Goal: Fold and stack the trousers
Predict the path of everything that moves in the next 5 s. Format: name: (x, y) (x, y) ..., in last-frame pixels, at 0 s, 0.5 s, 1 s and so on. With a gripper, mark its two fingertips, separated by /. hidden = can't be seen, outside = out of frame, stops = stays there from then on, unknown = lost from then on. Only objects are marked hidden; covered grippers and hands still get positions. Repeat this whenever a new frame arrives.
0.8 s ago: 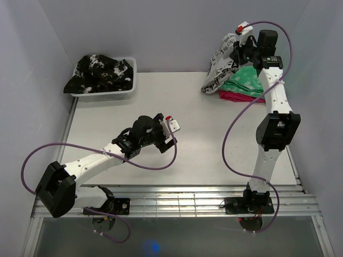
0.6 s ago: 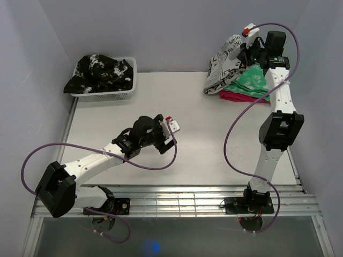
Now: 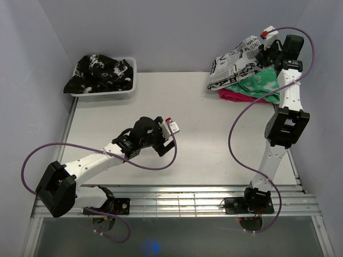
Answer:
newspaper-print trousers: (237, 64) (240, 65) (243, 67) (248, 69) (250, 74) stops
robot's left gripper: (164, 131)/(172, 147) (164, 132)/(172, 148) (164, 133)/(172, 148) (164, 134)/(172, 150) (164, 135)/(171, 151) (163, 132)/(172, 146) (150, 110)/(161, 112) (127, 128)/(139, 129) (127, 124)/(138, 126) (127, 116)/(139, 117) (127, 119)/(139, 119)
robot's right gripper: (258, 57)/(260, 55) (263, 60)/(265, 59) (269, 60)/(271, 59) (274, 66)/(276, 65) (271, 78)/(285, 69) (264, 74)/(279, 66) (220, 82)/(232, 75) (206, 141)/(215, 133) (246, 74)/(253, 72) (263, 77)/(263, 77) (273, 67)/(273, 67)

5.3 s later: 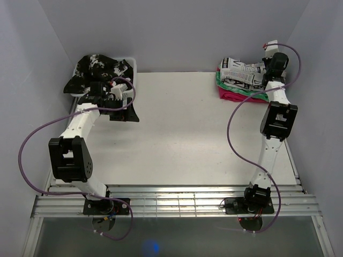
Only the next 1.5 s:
robot's left gripper: (127, 120)/(139, 120) (127, 119)/(138, 119) (126, 105)/(138, 106) (121, 123)/(134, 127)
robot's right gripper: (276, 63)/(276, 63) (266, 72)/(276, 70) (251, 67)/(269, 60) (222, 139)/(233, 132)

